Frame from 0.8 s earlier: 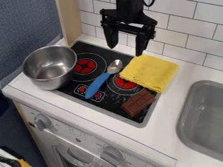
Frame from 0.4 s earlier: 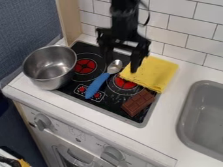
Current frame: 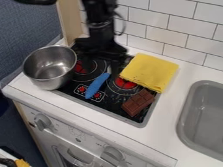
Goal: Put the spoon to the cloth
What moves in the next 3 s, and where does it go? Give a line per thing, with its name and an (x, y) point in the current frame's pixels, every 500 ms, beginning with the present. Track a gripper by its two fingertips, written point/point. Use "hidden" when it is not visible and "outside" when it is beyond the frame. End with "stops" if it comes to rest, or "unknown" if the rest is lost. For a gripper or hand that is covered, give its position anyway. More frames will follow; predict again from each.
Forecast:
blue-handled spoon: (103, 78) (103, 78) (103, 78) (105, 78) (117, 77) (128, 75) (139, 74)
steel bowl: (50, 67) (44, 68) (38, 69) (33, 70) stops
black robot gripper: (89, 72)/(114, 79) (88, 77)/(112, 85) (87, 82)/(110, 91) (89, 85)/(110, 94) (102, 81)/(122, 88) (116, 77)/(134, 82) (129, 73)/(145, 76)

